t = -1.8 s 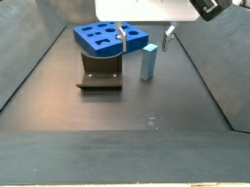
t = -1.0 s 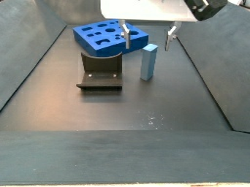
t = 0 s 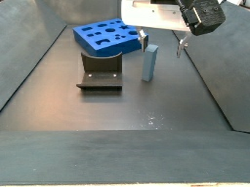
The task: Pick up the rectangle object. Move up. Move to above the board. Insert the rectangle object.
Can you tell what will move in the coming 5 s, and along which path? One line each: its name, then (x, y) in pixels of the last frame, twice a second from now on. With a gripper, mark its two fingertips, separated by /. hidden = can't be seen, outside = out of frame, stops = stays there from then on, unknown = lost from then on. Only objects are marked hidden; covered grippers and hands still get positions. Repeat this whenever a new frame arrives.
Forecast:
robot gripper: (144, 52)/(178, 57) (143, 50)/(176, 55) (139, 48)/(172, 53) (138, 48)/(171, 53) (139, 56)/(170, 62) (140, 57)/(169, 62) (141, 58)/(167, 63) (142, 59)/(166, 63) (143, 60)/(165, 64) (144, 60)/(163, 64) (144, 61)/(162, 65)

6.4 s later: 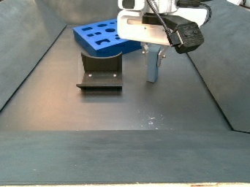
light blue rectangular block: (154, 63) (159, 49) (164, 34) (171, 14) (173, 1) (163, 0) (146, 0) (136, 0) (135, 0) (133, 0) (130, 0)
robot gripper: (147, 64)/(159, 66) (151, 49)/(164, 52) (157, 34)/(170, 37) outside outside outside outside outside outside outside outside

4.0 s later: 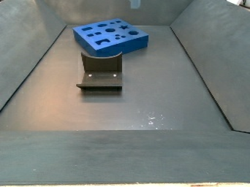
light blue rectangular block: (135, 0) (133, 0) (130, 0) (123, 0) (115, 1) (109, 5) (102, 4) (96, 3) (91, 3) (87, 2) (84, 2)
robot gripper: outside outside outside outside outside (105, 6)/(111, 9) (99, 3)/(105, 6) (94, 2)/(99, 4) (90, 2)/(94, 4) (85, 0)/(89, 2) (82, 0)/(85, 3)

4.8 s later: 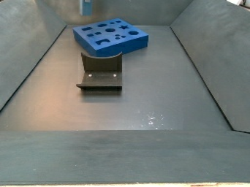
light blue rectangular block: (86, 2) (80, 3) (82, 7) (84, 14) (88, 14) stops
robot gripper: (84, 0)/(87, 2) (79, 1)/(82, 4) (80, 8)/(84, 10) (82, 14)/(86, 16) (87, 14)/(90, 16) (88, 14)/(91, 16) (88, 15)/(92, 18) (89, 17)/(92, 19) (88, 17)/(92, 20) stops

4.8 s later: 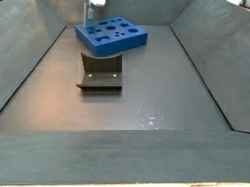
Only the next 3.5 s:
light blue rectangular block: (89, 14) (88, 14) (89, 14) (88, 15) (88, 15) (87, 17) (87, 21) (86, 23)
robot gripper: (87, 16)/(90, 19) (87, 16)/(90, 19) (87, 16)/(90, 19) (87, 17)/(90, 19) (86, 18)/(89, 20) (86, 20)/(89, 22) (86, 23)/(88, 26) (85, 25)/(87, 28)

